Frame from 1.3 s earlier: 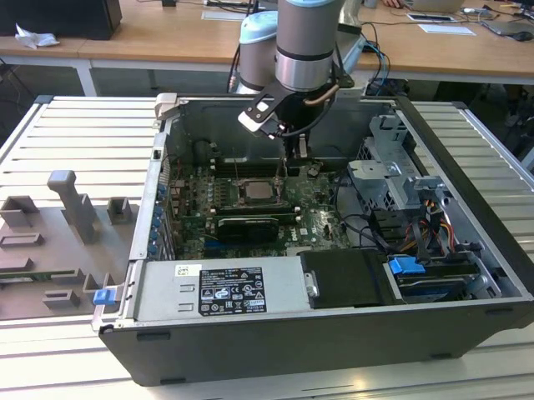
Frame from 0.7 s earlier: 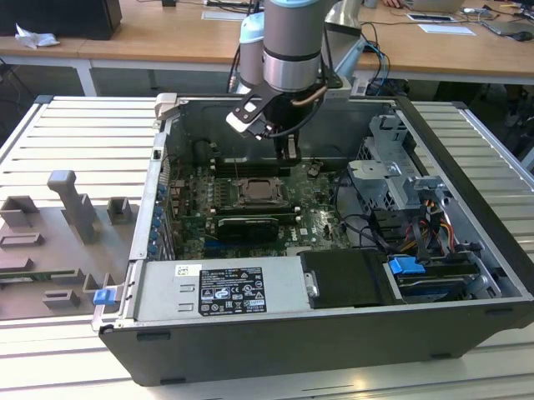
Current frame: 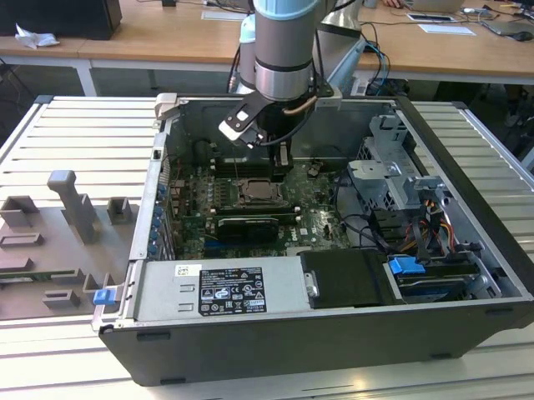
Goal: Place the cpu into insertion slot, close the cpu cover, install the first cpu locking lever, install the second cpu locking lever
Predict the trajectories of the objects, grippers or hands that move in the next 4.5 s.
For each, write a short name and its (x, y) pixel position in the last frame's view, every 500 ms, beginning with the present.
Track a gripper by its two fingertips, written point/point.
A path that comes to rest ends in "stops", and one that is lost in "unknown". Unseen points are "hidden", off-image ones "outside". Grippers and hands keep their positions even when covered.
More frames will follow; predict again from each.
metal CPU socket cover: (267, 181) (264, 184) (262, 187) stops
gripper: (277, 182)/(277, 182) (271, 186)/(271, 185) (268, 189)/(268, 189) (265, 190)/(265, 190) (262, 190)/(262, 190) (259, 190)/(259, 190) (257, 191)/(257, 190) stops

